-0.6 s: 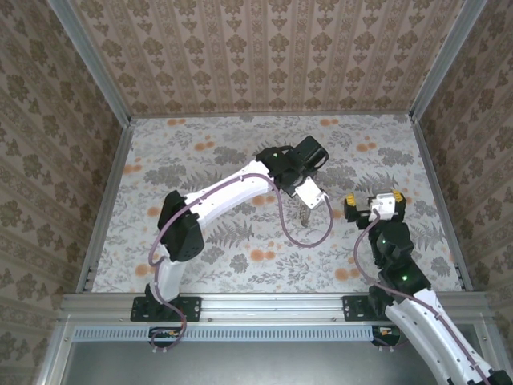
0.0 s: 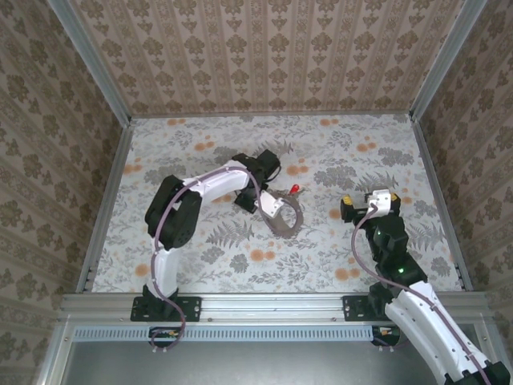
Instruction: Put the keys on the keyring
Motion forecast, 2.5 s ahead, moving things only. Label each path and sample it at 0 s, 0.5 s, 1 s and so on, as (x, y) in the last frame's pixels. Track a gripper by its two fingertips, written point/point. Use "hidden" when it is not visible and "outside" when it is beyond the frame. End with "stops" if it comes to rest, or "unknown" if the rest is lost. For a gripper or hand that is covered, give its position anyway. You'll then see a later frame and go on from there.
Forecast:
large metal keyring plate: (281, 213) (275, 213) (270, 213) stops
key with red tag: (296, 190) (290, 190) (285, 190) stops
robot's left gripper: (252, 205)/(252, 205) (227, 194)/(227, 218) (167, 176)/(193, 187) (157, 183)/(185, 185) stops
robot's right gripper: (349, 196)/(381, 193) (353, 191)/(386, 190) (361, 180)/(394, 180) (342, 198)/(371, 195) (347, 175)/(375, 175) (346, 176)/(374, 177)

